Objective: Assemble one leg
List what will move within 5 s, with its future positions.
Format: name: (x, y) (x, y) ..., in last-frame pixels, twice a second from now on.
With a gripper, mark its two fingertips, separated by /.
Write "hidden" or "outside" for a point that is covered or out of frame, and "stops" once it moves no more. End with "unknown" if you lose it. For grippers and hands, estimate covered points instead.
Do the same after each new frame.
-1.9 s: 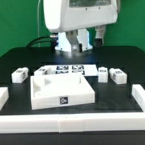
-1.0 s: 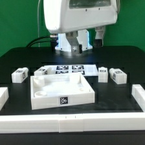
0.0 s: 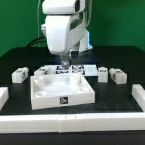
white square tabletop: (62, 90) (62, 90) (62, 90) (62, 90) (62, 90) (59, 89) (59, 90) (77, 93) (103, 99) (109, 101) (109, 101)
gripper: (67, 67)/(73, 59) (57, 71)/(57, 63) (55, 72)/(55, 63) (54, 81)/(54, 72) (54, 81)/(53, 74) (53, 78)/(53, 77) (54, 78)/(54, 77) (75, 81)/(74, 80) (97, 85)/(97, 84) (100, 87)/(99, 85) (101, 91)/(98, 82)

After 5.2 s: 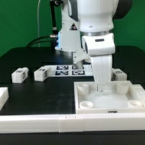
gripper: (101, 92)/(98, 82) (100, 87)/(97, 78) (97, 74)/(97, 66) (93, 74)/(101, 67) (95, 73)/(113, 68) (108, 71)/(128, 68) (107, 69)/(127, 66) (110, 69)/(129, 66) (113, 70)/(132, 66) (113, 74)/(132, 70) (111, 78)/(130, 74)

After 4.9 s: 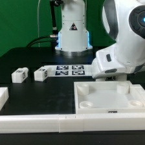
white table leg: (118, 76) (119, 75) (119, 74) (119, 69) (119, 62) (118, 58) (115, 56) (126, 60) (136, 65) (139, 66) (140, 73)
gripper: (111, 78)/(130, 74) (114, 78)/(125, 75) (115, 77)/(124, 76) (115, 65)/(124, 63) (115, 58)/(124, 57) (113, 60)/(122, 59) (109, 57)/(119, 56) (118, 62)/(128, 60) (132, 68)/(143, 65) (133, 68)/(144, 66) (142, 76)/outside

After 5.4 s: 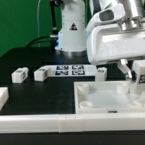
white table leg: (140, 79) (138, 81) (138, 87) (137, 91) (135, 92) stops
gripper: (135, 79)/outside (130, 82)/(142, 80) (134, 86)/outside (129, 93)/(141, 91) (123, 94)/outside (121, 94)/outside (124, 84)/outside (123, 88)/outside (116, 90)/(144, 84) (130, 87)/(142, 85) (130, 87)/(143, 85)

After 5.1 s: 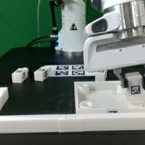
gripper: (129, 87)/(142, 85) (125, 87)/(138, 87) (127, 86)/(135, 87) (122, 84)/(144, 85) (121, 88)/outside (123, 88)/outside (130, 87)/(142, 86) (130, 87)/(143, 87) (131, 86)/(142, 87) (131, 86)/(140, 87) (123, 86)/outside

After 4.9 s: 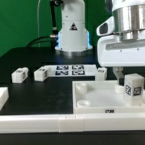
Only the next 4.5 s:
gripper: (125, 86)/outside (119, 87)/outside (120, 88)/outside (127, 87)/(140, 87) (129, 87)/(142, 88) (131, 87)/(140, 88) (131, 86)/(138, 87) (123, 85)/outside (118, 86)/outside (118, 87)/(143, 87)

